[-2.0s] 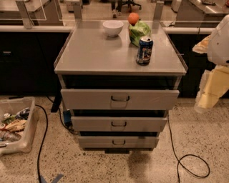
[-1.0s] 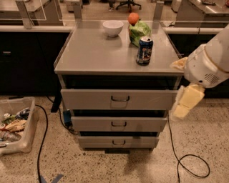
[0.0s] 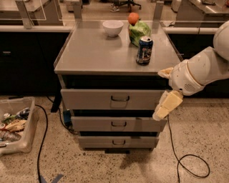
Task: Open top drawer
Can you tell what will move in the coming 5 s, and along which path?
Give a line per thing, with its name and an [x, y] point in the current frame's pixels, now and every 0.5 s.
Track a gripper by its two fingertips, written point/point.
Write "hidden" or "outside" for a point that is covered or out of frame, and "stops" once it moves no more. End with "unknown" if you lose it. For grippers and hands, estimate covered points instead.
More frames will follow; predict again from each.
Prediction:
white robot gripper with yellow fingers: [155, 118]/[159, 73] [143, 117]/[148, 75] [133, 117]/[140, 79] [132, 118]/[140, 81] [130, 120]/[139, 85] [127, 121]/[139, 88] [127, 121]/[138, 88] [126, 121]/[137, 90] [126, 122]/[137, 91] stops

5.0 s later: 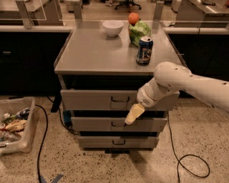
gray drawer with metal handle: [120, 99] [120, 99] [120, 99] [120, 99] [120, 99] [120, 100] [120, 101] [120, 101] [120, 103] stops
white robot gripper with yellow fingers: [127, 123]/[137, 92] [126, 121]/[137, 90] [123, 115]/[135, 82] [123, 116]/[135, 84] [124, 119]/[135, 90] [125, 121]/[136, 91] [126, 122]/[136, 93] [126, 122]/[137, 91] [126, 123]/[137, 93] [125, 124]/[136, 93] [125, 127]/[135, 95]

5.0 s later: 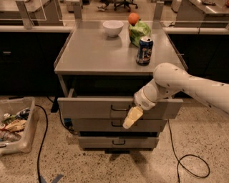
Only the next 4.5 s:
gray drawer with metal handle: [120, 104] [121, 108] [121, 108] [121, 111] [121, 114] [121, 115] [121, 119] [121, 119] stops
white robot gripper with yellow fingers: [125, 127]/[135, 95] [129, 133]/[133, 100] [129, 134]/[133, 101] [134, 141]/[133, 106] [138, 144]/[135, 110] [141, 153]/[135, 115] [150, 158]/[139, 122] [153, 158]/[142, 119] [153, 160]/[141, 122] [152, 161]/[139, 125]

